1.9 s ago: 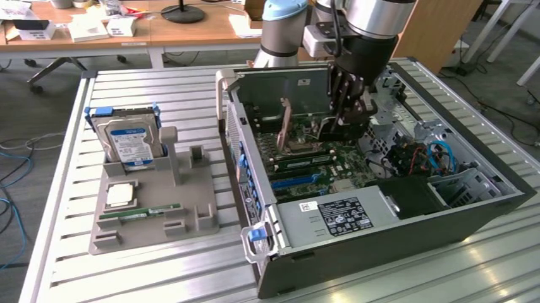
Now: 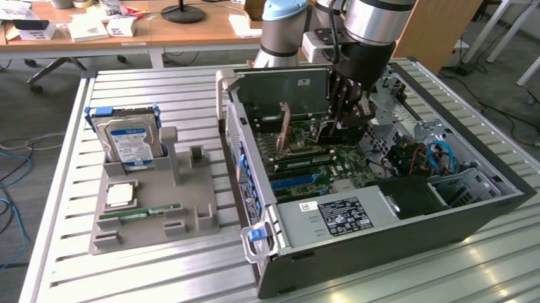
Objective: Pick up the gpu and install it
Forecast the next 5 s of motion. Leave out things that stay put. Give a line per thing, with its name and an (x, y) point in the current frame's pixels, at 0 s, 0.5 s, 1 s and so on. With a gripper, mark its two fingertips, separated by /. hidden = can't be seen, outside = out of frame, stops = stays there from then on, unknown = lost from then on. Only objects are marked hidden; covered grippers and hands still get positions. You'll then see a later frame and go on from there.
graphics card with metal bracket: (320, 135) (320, 136) (319, 137) (319, 138) (319, 139) (319, 140) (318, 141) (318, 143) (318, 145) stops
gripper: (331, 130)/(335, 136) (331, 131)/(334, 137) (330, 132)/(334, 139) (330, 134)/(333, 140) (330, 134)/(333, 141) (330, 135)/(333, 141) (331, 136)/(334, 142) (330, 138)/(333, 144) (329, 140)/(333, 147) (329, 142)/(332, 149) (328, 145)/(331, 151)

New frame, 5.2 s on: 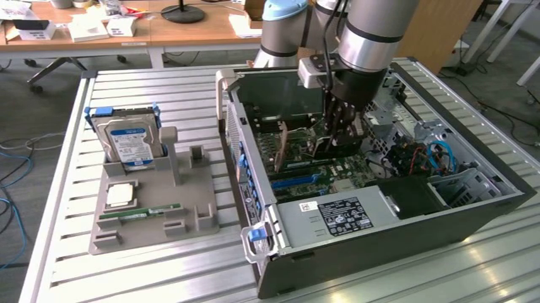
graphics card with metal bracket: (316, 149) (316, 149) (315, 150) (314, 151) (313, 152) (312, 152) (311, 153) (310, 154) (309, 156) stops
gripper: (328, 145)/(331, 152) (328, 146)/(330, 152) (327, 146)/(330, 152) (327, 146)/(330, 153) (327, 147)/(330, 153) (326, 147)/(329, 154) (323, 148)/(326, 154) (320, 149)/(323, 155) (318, 152)/(322, 158) stops

